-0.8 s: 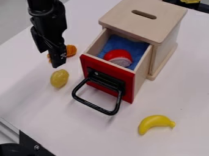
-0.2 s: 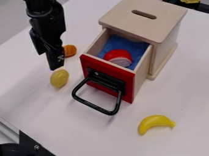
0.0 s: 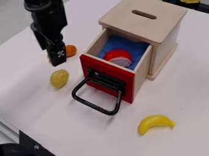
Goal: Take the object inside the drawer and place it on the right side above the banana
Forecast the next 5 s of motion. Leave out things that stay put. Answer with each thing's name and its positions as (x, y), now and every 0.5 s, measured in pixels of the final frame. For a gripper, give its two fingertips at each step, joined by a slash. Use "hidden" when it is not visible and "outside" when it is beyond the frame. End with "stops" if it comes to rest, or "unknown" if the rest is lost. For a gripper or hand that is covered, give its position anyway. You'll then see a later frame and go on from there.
red and white toy sushi: (118, 59) (118, 59) (118, 59) (118, 59) (118, 59) (118, 59) (115, 56) (126, 47) (149, 53) (171, 79) (171, 101)
black robot gripper: (59, 64)/(45, 48) (84, 53)/(72, 37) (103, 50)/(91, 33) (112, 58)/(99, 41) (121, 66)/(107, 48) (123, 68)/(111, 52) (120, 64)/(109, 50) (134, 57)/(121, 42) (159, 65)/(146, 49) (179, 92)/(168, 75) (177, 113)/(167, 96)

